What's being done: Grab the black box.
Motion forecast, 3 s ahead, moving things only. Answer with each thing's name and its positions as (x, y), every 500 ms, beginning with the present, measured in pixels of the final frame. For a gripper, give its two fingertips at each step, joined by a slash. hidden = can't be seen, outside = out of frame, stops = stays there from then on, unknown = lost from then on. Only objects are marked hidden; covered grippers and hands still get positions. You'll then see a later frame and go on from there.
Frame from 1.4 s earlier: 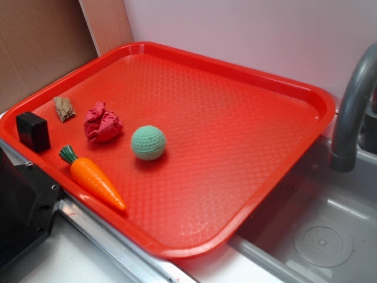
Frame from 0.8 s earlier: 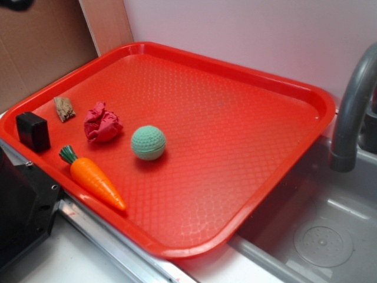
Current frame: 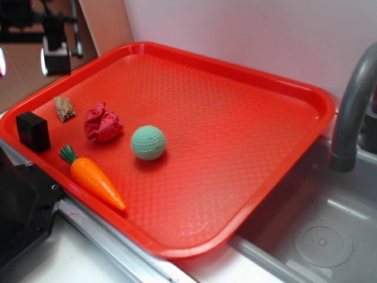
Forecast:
black box: (33, 132) (33, 132) (33, 132) (33, 132) (34, 131) (41, 114) (75, 41)
robot's right gripper: outside/(54, 71) outside/(50, 113) outside/(51, 113) (2, 126)/(51, 114) (18, 140)/(59, 130) (22, 132)/(55, 127) (65, 43)/(96, 42)

